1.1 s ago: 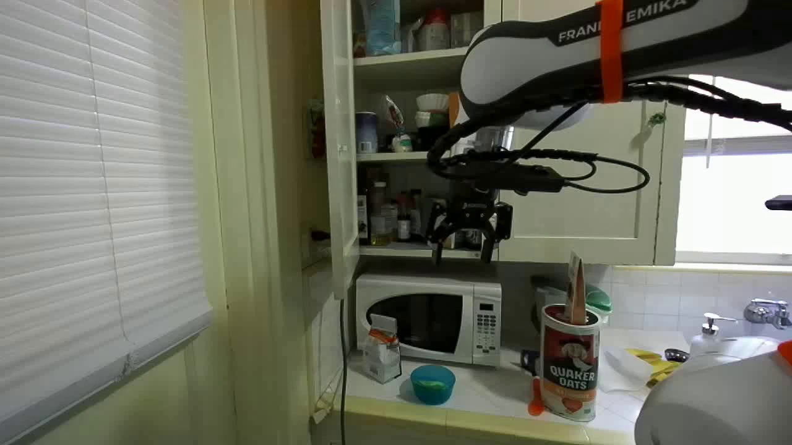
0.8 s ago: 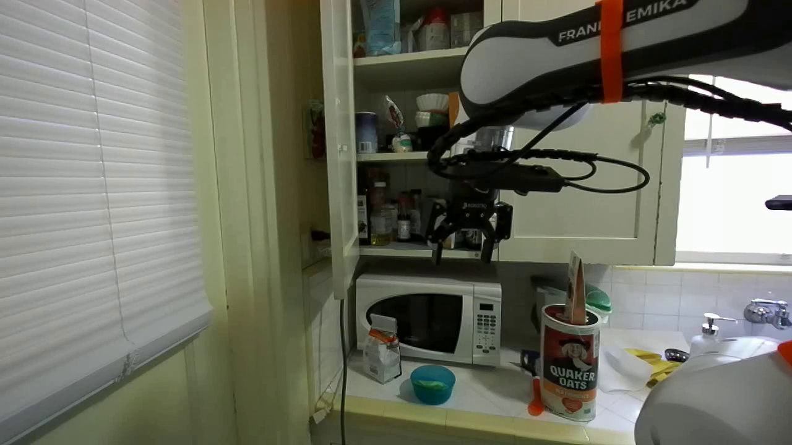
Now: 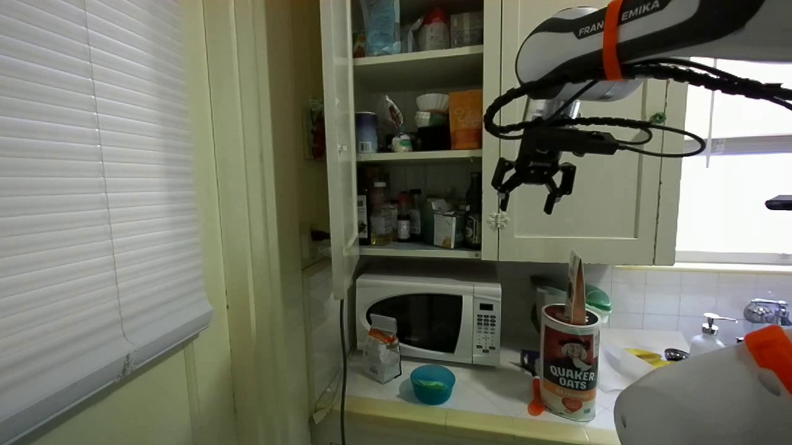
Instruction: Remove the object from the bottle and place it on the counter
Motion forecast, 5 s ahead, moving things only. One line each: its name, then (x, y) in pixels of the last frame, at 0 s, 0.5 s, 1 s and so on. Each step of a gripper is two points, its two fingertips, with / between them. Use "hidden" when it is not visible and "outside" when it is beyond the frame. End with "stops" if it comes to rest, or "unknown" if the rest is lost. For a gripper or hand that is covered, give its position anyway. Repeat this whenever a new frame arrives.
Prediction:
brown and white packet: (577, 290) (577, 290) (577, 290) (577, 290) (577, 290) (576, 289) (587, 281) (627, 281) (642, 310) hidden hidden
gripper: (547, 214)/(506, 212) (581, 222)/(539, 220) (592, 231)/(552, 228) (589, 244)/(555, 241) (590, 254)/(560, 251) (580, 261)/(572, 260) (593, 251)/(592, 251) (645, 250)/(644, 250) (660, 280)/(659, 280) (657, 325)/(657, 325) (657, 350)/(656, 350)

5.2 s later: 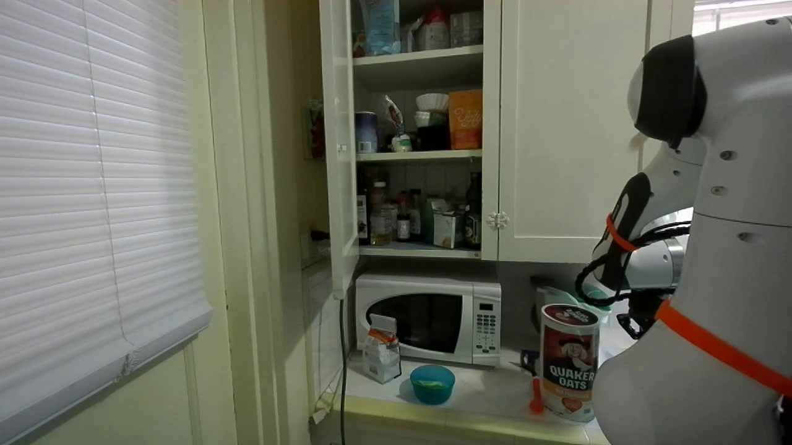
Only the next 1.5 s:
gripper: (655, 353)/(648, 352) (649, 321)/(617, 321) (649, 267)/(606, 271) (591, 260)/(550, 262)

